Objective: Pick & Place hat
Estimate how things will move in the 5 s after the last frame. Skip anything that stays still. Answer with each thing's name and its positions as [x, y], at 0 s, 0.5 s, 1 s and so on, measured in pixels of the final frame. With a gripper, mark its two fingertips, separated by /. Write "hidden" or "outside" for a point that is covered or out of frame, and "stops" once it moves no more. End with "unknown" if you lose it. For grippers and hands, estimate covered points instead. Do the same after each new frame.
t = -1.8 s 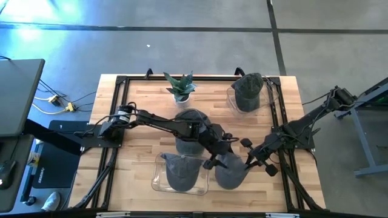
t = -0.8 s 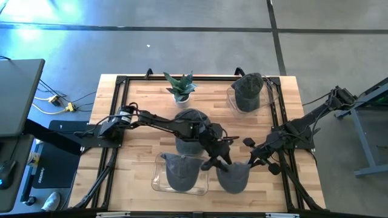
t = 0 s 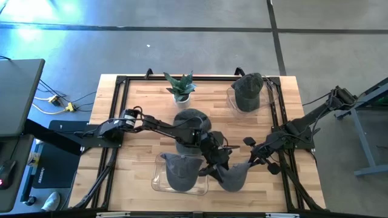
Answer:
robot's left gripper: [229, 177]/[222, 183] [226, 184]/[225, 184] [231, 167]/[231, 167] [228, 162]/[228, 162] [227, 163]/[227, 163] [232, 160]/[226, 166] [233, 159]/[228, 167] [232, 160]/[228, 168] [227, 165]/[223, 172] [232, 163]/[230, 167] [235, 159]/[234, 161]
robot's right gripper: [247, 168]/[247, 168] [256, 174]/[255, 174] [250, 174]/[246, 169] [258, 183]/[248, 175] [254, 180]/[253, 179] [247, 174]/[247, 173] [242, 167]/[242, 166] [243, 167]/[243, 166] [249, 171]/[249, 171] [248, 170]/[247, 169] [252, 177]/[244, 169]

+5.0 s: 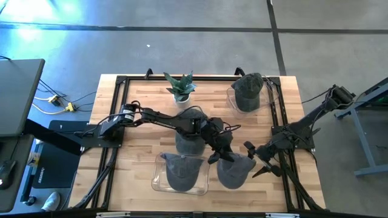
blue-gray baseball cap: [235, 170] [234, 171] [230, 168] [234, 173] [236, 173] [234, 173] [232, 174] [233, 173] [227, 174] [216, 176] [205, 178]
robot's left gripper: [235, 159]/[234, 161] [231, 165]/[230, 166] [235, 162]/[231, 167] [228, 173]/[223, 178] [226, 175]/[226, 175] [230, 165]/[230, 165] [224, 170]/[223, 171] [226, 169]/[226, 169] [225, 162]/[225, 162] [214, 158]/[213, 158] [198, 168]/[197, 168]
robot's right gripper: [252, 177]/[244, 169] [250, 176]/[245, 171] [243, 168]/[243, 168] [244, 165]/[244, 165] [254, 173]/[254, 173] [253, 178]/[247, 171] [260, 184]/[253, 178] [250, 176]/[245, 171] [253, 178]/[252, 178] [239, 173]/[239, 172] [215, 173]/[214, 173]

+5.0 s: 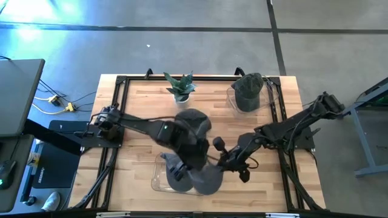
blue-gray baseball cap: [205, 178] [195, 175] [186, 172] stops
robot's left gripper: [198, 168]/[197, 168] [184, 170]/[184, 171] [175, 158]/[175, 159] [171, 170]/[171, 171] [170, 172]/[170, 172] [170, 161]/[170, 162] [172, 172]/[172, 173] [169, 173]/[168, 174] [169, 167]/[169, 167] [169, 177]/[169, 178] [172, 167]/[172, 168]
robot's right gripper: [215, 173]/[214, 173] [201, 178]/[200, 177] [189, 173]/[188, 173] [189, 172]/[188, 172] [191, 175]/[191, 174] [191, 177]/[191, 177] [195, 184]/[194, 184] [193, 183]/[192, 182] [190, 180]/[190, 179] [193, 181]/[193, 180] [194, 176]/[192, 172]

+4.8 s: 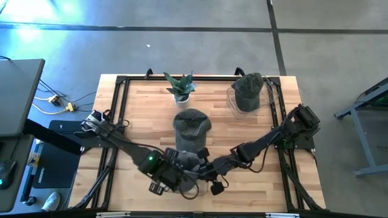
robot's left gripper: [170, 172]/[170, 172] [168, 167]/[168, 168] [169, 162]/[168, 165] [163, 156]/[162, 163] [172, 153]/[172, 153] [176, 162]/[176, 162] [174, 162]/[174, 162] [173, 164]/[173, 164] [181, 161]/[181, 161] [164, 167]/[164, 168] [175, 173]/[175, 173]
robot's right gripper: [193, 178]/[193, 176] [199, 172]/[195, 163] [205, 167]/[202, 158] [211, 171]/[207, 163] [214, 173]/[210, 165] [215, 174]/[211, 166] [215, 174]/[211, 166] [215, 174]/[211, 166] [215, 174]/[211, 166] [210, 174]/[207, 165] [207, 173]/[205, 168]

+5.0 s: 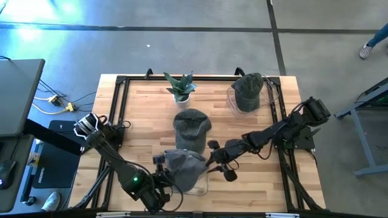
robot's left gripper: [175, 173]/[175, 173] [175, 177]/[176, 177] [182, 187]/[182, 187] [181, 180]/[181, 180] [168, 149]/[168, 149] [168, 149]/[168, 149] [173, 157]/[173, 157] [173, 169]/[173, 169] [179, 174]/[179, 174] [181, 170]/[181, 170] [173, 161]/[173, 161]
robot's right gripper: [207, 173]/[205, 168] [201, 159]/[201, 158] [200, 162]/[200, 162] [200, 160]/[199, 156] [198, 161]/[194, 150] [192, 176]/[185, 167] [189, 169]/[184, 159] [189, 163]/[184, 153] [194, 172]/[187, 163] [192, 176]/[185, 168] [196, 185]/[188, 177]

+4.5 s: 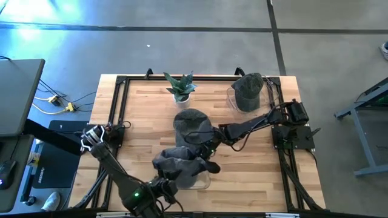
robot's left gripper: [181, 170]/[181, 170] [173, 161]/[173, 161] [174, 160]/[174, 160] [173, 161]/[173, 161] [173, 161]/[173, 161] [173, 161]/[173, 161] [174, 161]/[174, 161] [173, 161]/[174, 161] [173, 162]/[173, 162] [173, 162]/[173, 162] [168, 157]/[168, 157]
robot's right gripper: [192, 176]/[185, 168] [196, 185]/[188, 177] [190, 187]/[181, 177] [183, 178]/[178, 167] [187, 175]/[187, 174] [190, 180]/[185, 172] [184, 179]/[178, 167] [183, 177]/[176, 166] [183, 177]/[176, 166] [178, 170]/[173, 158] [193, 185]/[182, 176]

